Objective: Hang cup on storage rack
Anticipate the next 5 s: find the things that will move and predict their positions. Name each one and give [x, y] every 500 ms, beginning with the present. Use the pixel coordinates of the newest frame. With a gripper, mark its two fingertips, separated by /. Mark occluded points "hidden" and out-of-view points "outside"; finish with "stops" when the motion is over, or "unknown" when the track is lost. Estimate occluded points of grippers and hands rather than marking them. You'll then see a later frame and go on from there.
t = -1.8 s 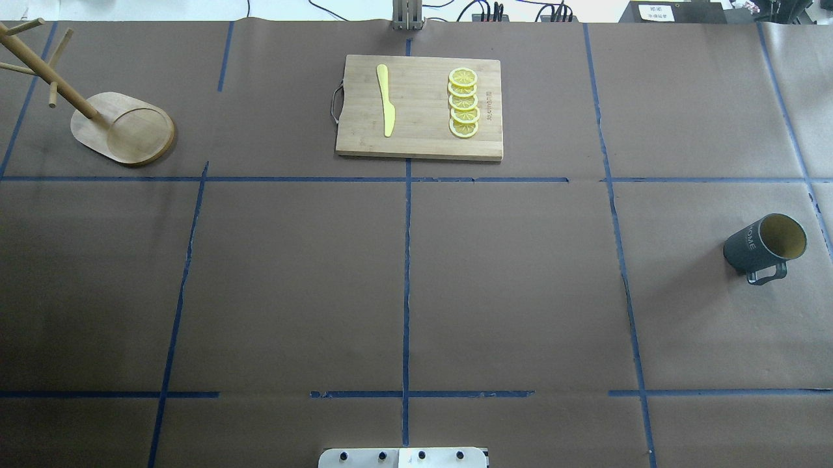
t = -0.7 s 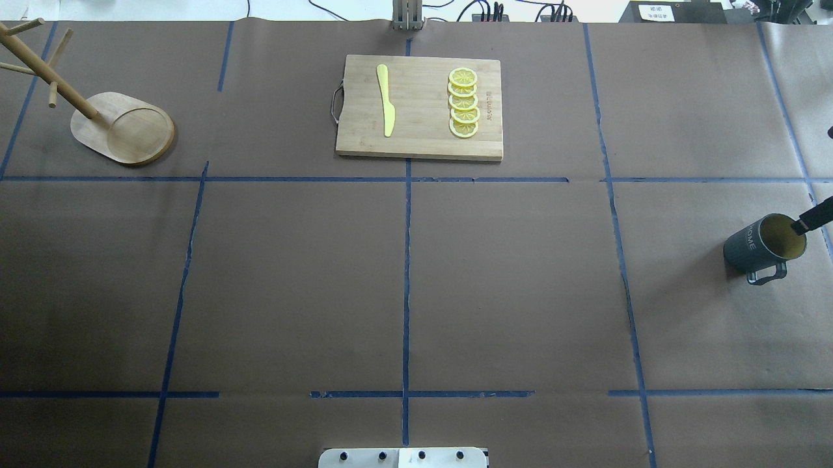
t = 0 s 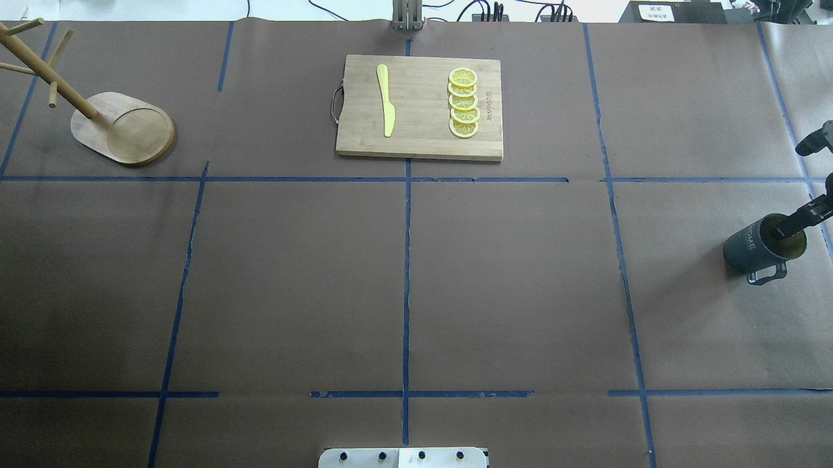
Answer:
dark teal mug: [764, 247] [764, 247] [764, 247] [760, 241] [740, 231] [619, 194] [504, 216] [423, 237] [408, 252] stops
right gripper: [774, 234]/[807, 222] [780, 232]/[801, 225] [784, 231]/[796, 227] [780, 226]/[789, 223] [759, 215]/[768, 213] [635, 186]/[644, 190] [517, 213]/[526, 217] [435, 238]/[444, 242] [420, 256]/[430, 260] [413, 259]/[428, 265] [401, 246]/[443, 265]

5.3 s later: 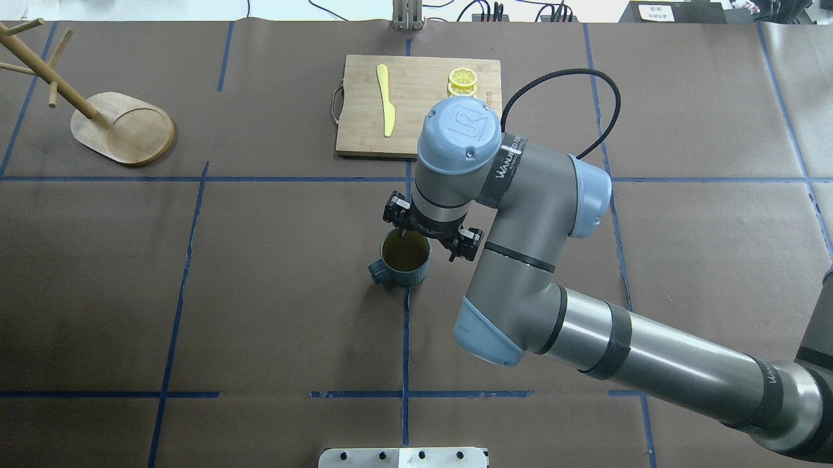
left gripper: outside outside outside outside outside outside outside [87, 179]/[57, 143] [192, 209]/[165, 167] [292, 252]/[268, 205] [355, 294]/[332, 245]
right gripper: [401, 235]/[452, 259] [471, 201]/[531, 217] outside outside outside outside outside outside outside outside outside

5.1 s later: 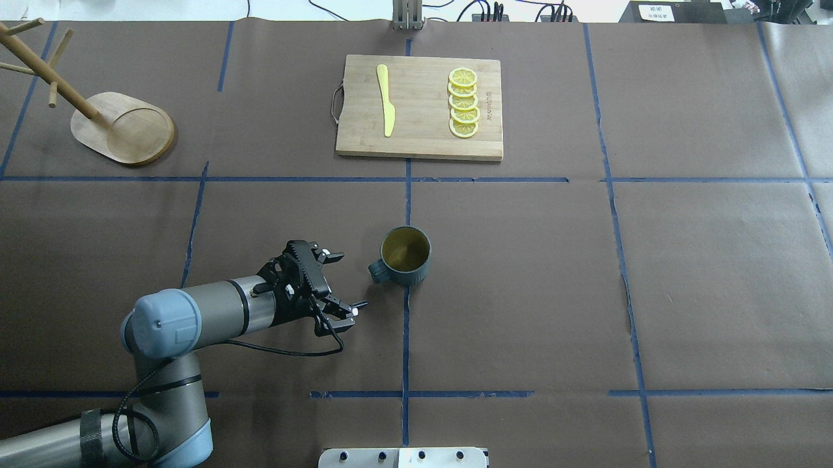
dark teal mug: [404, 256] [404, 256] [404, 256] [406, 256] [408, 255] [401, 236] [370, 200] [313, 147] [257, 95] [167, 45] [117, 33]
left gripper: [367, 304]/[344, 255] [399, 310]/[368, 264] [403, 308]/[372, 264] [398, 297]/[376, 267] [390, 285]/[381, 271] [390, 267]/[381, 257] [367, 231]/[358, 223] [316, 177]/[308, 169] [265, 123]/[257, 114] [178, 65]/[169, 55] [127, 44]/[119, 35]

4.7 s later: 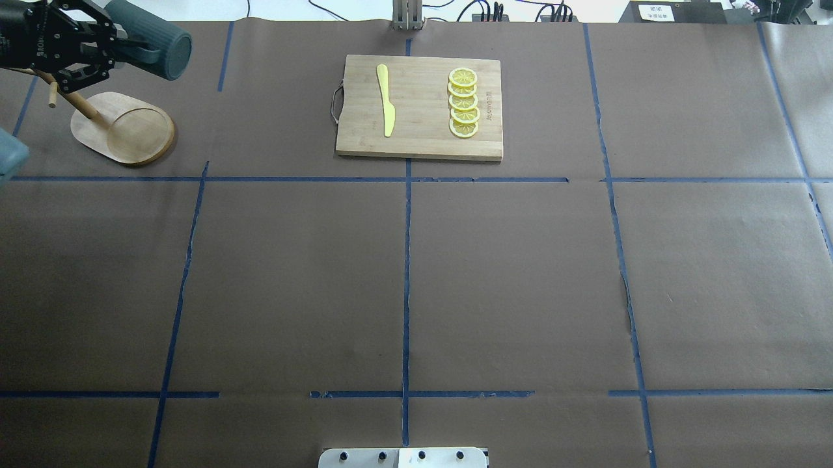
dark teal mug: [147, 39] [95, 28] [78, 27] [65, 26] [53, 28] [47, 40] [44, 43] [48, 38] stops
left gripper: [159, 57]/[150, 47] [105, 35]/[98, 27] [86, 32]/[79, 24] [71, 31]/[65, 24] [58, 31]/[51, 25] [53, 43]/[47, 35] [47, 53]/[38, 38] [33, 76]/[8, 28] [43, 90]/[9, 30] [35, 118]/[18, 64] outside

